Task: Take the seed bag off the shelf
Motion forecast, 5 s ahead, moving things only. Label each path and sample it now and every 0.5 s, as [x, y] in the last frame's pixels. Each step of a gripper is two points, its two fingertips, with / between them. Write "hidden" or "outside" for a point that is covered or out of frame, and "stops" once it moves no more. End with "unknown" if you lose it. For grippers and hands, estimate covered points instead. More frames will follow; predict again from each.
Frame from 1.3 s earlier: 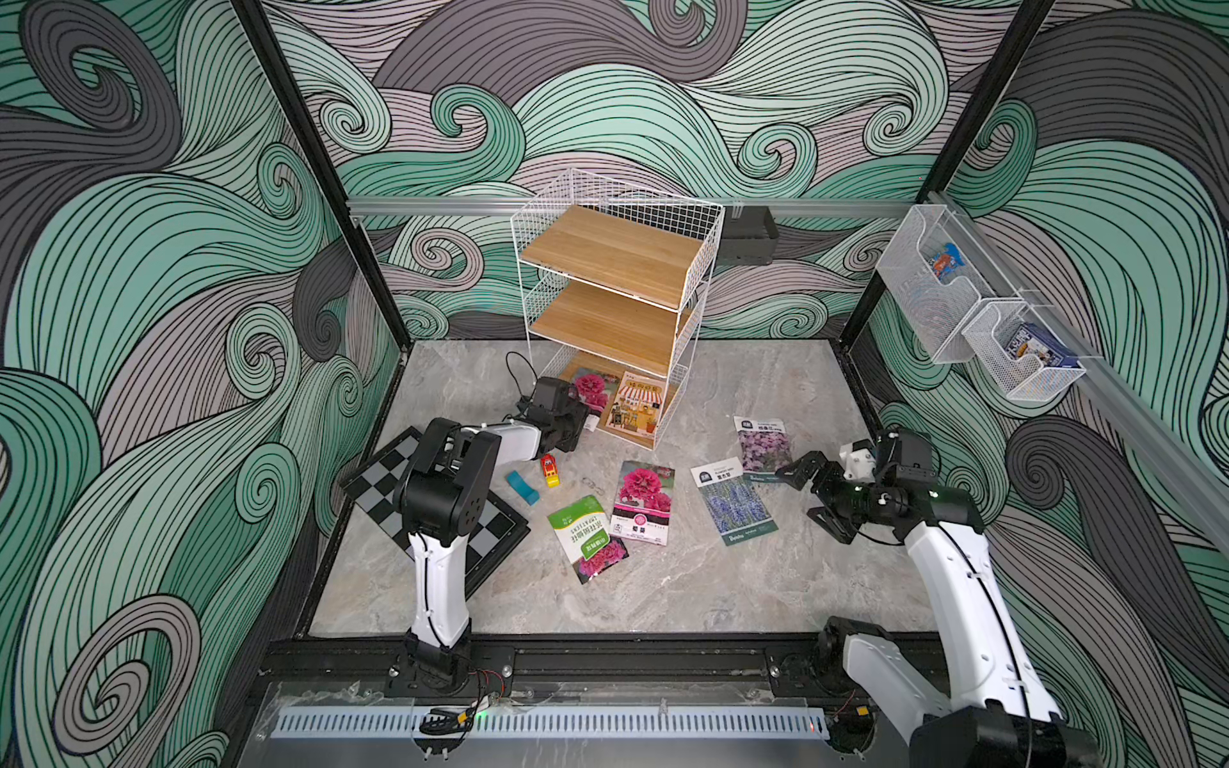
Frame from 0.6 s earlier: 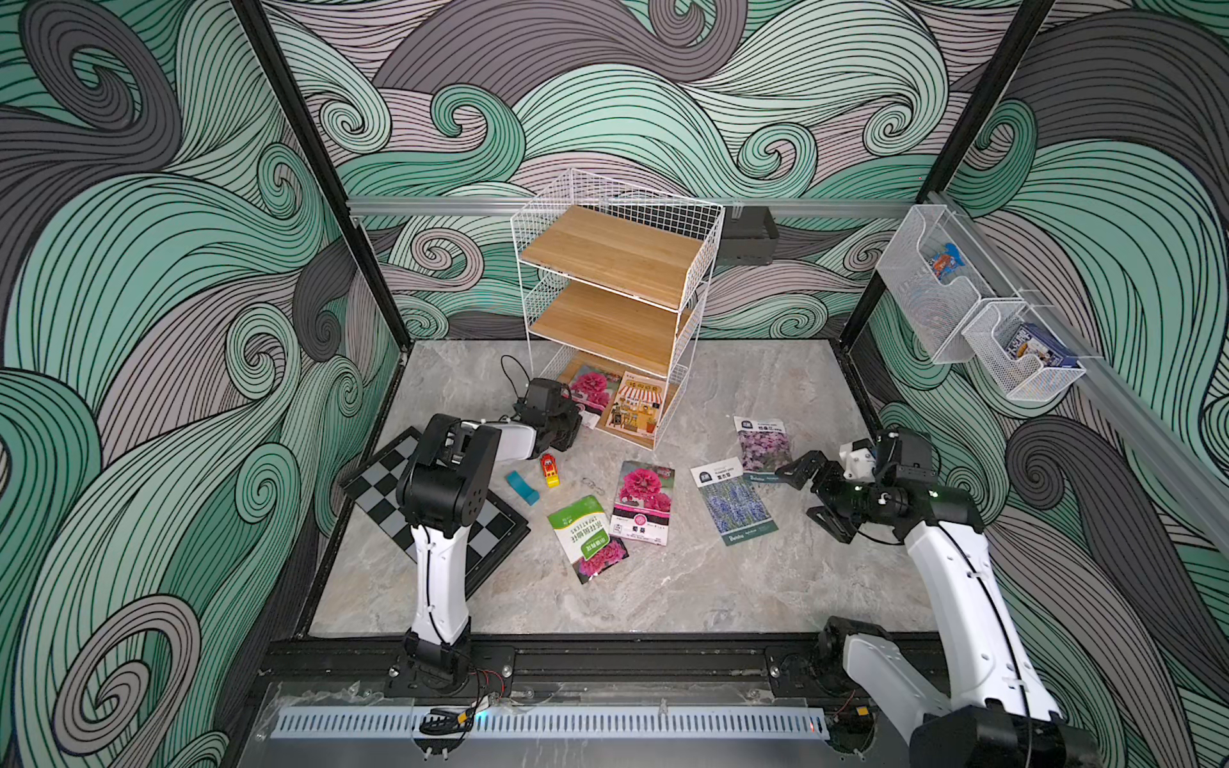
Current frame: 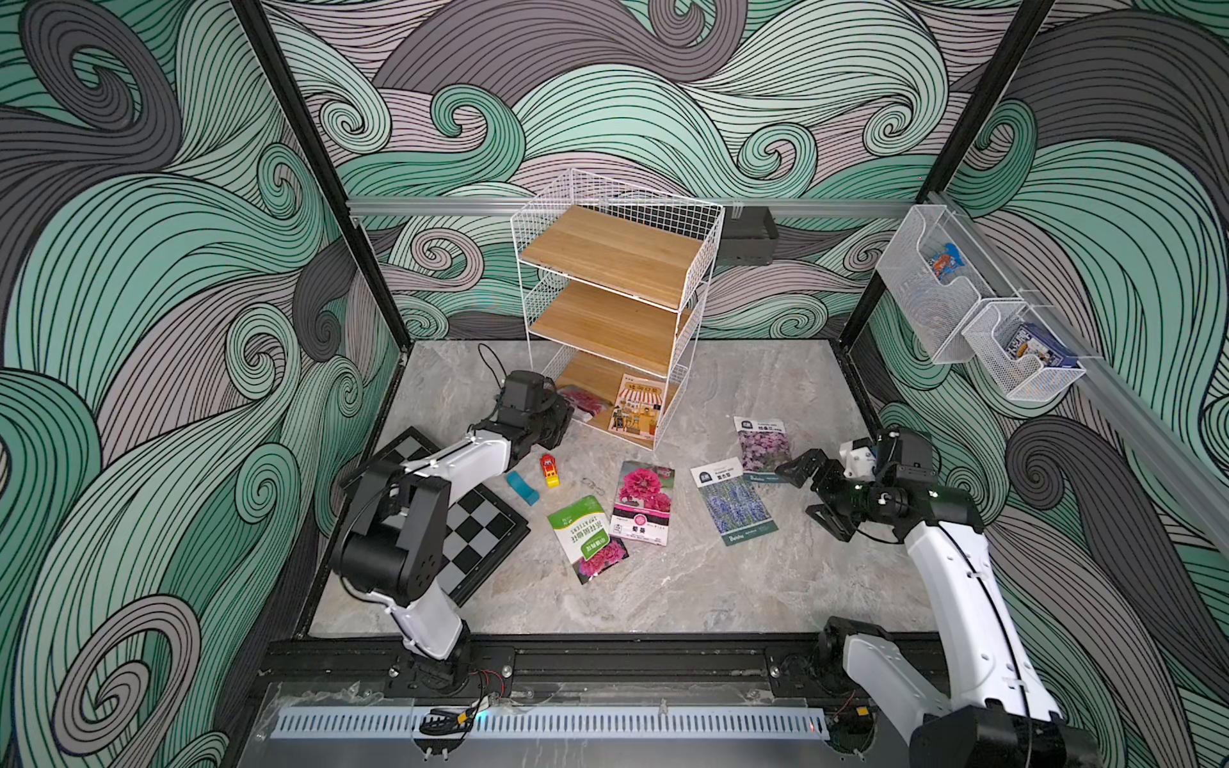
pink flower seed bag: [572, 399] [534, 398] [496, 427] [501, 415] hidden [499, 419] stops
robot's left gripper: [571, 411]/[572, 410] [540, 409]/[540, 408] [491, 437]/[491, 436] [493, 438]/[499, 420] [540, 437]/[552, 411] [603, 433]/[618, 409] [611, 433]/[626, 410] [614, 435]/[628, 414] [613, 435]/[621, 424] [612, 430]/[613, 429] [604, 431]/[604, 430]

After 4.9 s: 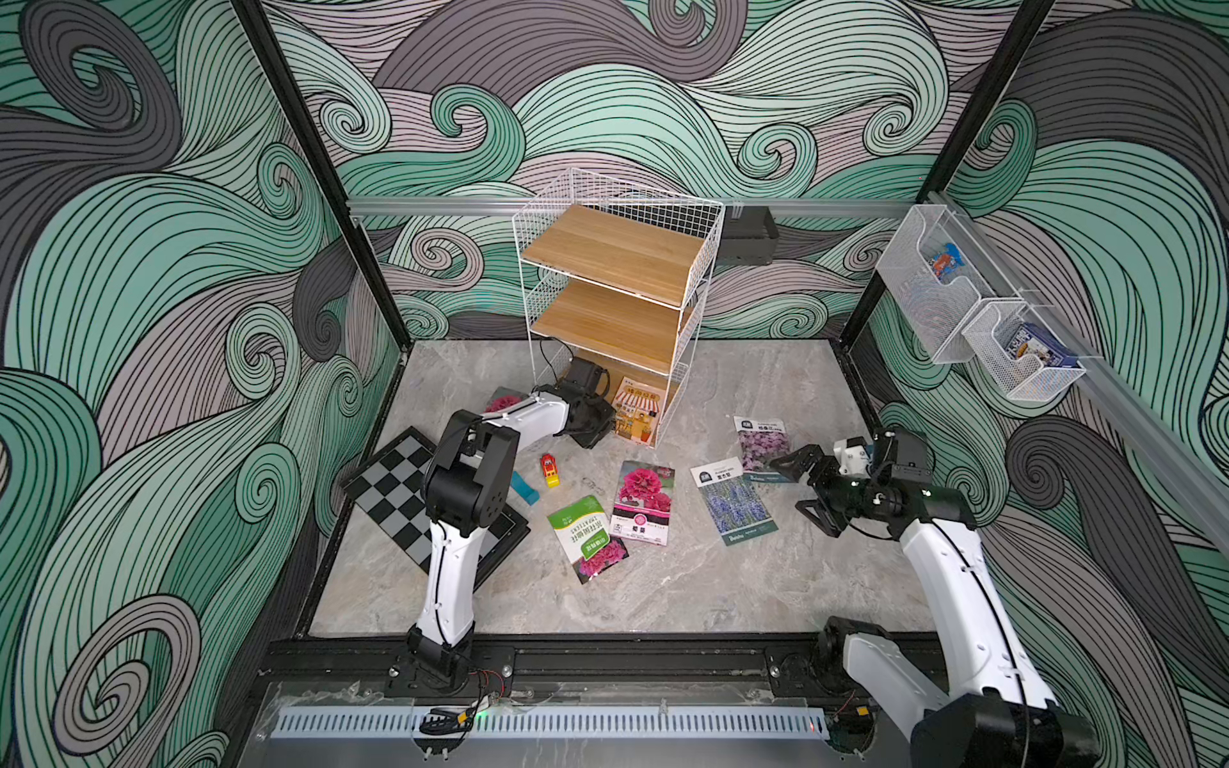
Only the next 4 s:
orange seed bag with striped awning picture: [636, 411] [604, 429] [595, 440] [582, 474] [593, 474] [605, 470] stops
robot's left gripper: [608, 429]/[609, 428] [583, 430]/[584, 429] [573, 447]/[574, 446] [564, 480]/[565, 479] [567, 493]/[568, 492] [516, 484]/[554, 451] [453, 490]/[500, 485] [453, 446]/[496, 442] [466, 440]/[508, 440]
robot's right gripper: [772, 464]/[797, 503] [773, 463]/[797, 503] [775, 457]/[798, 497] [777, 456]/[799, 496] [776, 459]/[798, 500] [777, 460]/[807, 495] [770, 456]/[808, 468] [756, 431]/[795, 433] [749, 452]/[791, 448]

